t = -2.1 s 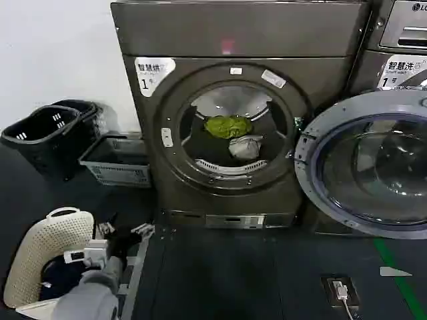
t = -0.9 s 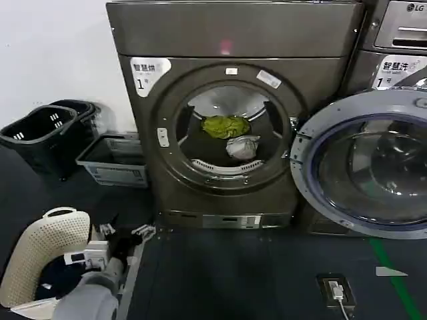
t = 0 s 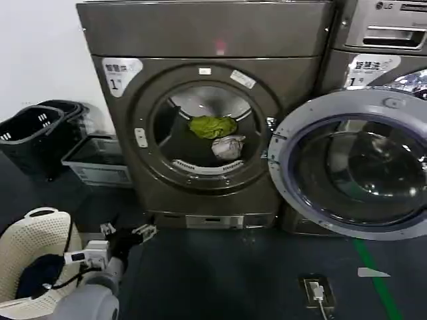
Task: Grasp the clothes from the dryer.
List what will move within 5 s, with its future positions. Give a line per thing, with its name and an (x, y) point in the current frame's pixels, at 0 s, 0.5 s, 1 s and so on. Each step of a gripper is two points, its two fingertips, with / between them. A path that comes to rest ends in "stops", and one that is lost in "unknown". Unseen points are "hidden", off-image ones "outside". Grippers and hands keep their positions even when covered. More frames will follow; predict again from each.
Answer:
light grey garment: (228, 147) (222, 147) (214, 147) (209, 147) (209, 149) (209, 152) (209, 156) (209, 161) (209, 167) (209, 172) (209, 179)
robot's left gripper: (125, 212)/(152, 213) (125, 213)/(152, 213) (126, 212)/(152, 212) (129, 210)/(155, 211) (130, 210)/(157, 211) (131, 209)/(158, 210) (134, 210)/(160, 211) (136, 211)/(162, 212) stops

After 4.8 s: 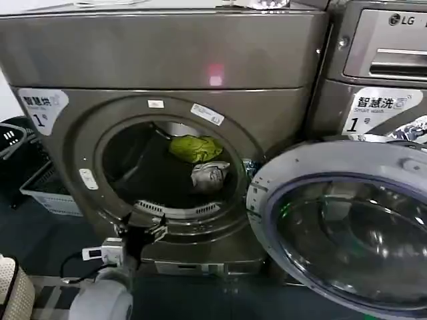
light grey garment: (209, 176) (208, 183) (207, 189) (207, 196) (206, 200) stops
robot's left gripper: (137, 211)/(163, 212) (137, 212)/(163, 213) (138, 213)/(164, 214) (139, 213)/(165, 215) (142, 206)/(167, 207) (154, 184)/(176, 186) (169, 173)/(187, 180) (188, 160)/(194, 179) (188, 178)/(185, 196) (187, 183)/(182, 201) (194, 188)/(191, 206)

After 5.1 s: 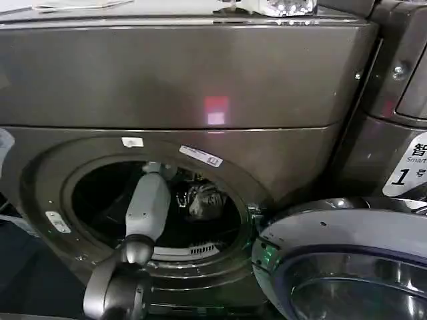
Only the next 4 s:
robot's left gripper: (195, 187)/(192, 205) (208, 191)/(207, 209) (209, 204)/(209, 204) (210, 205)/(210, 205) (207, 198)/(207, 198) (200, 172)/(200, 172) (191, 146)/(191, 146) (172, 144)/(172, 144) (171, 145)/(171, 145)

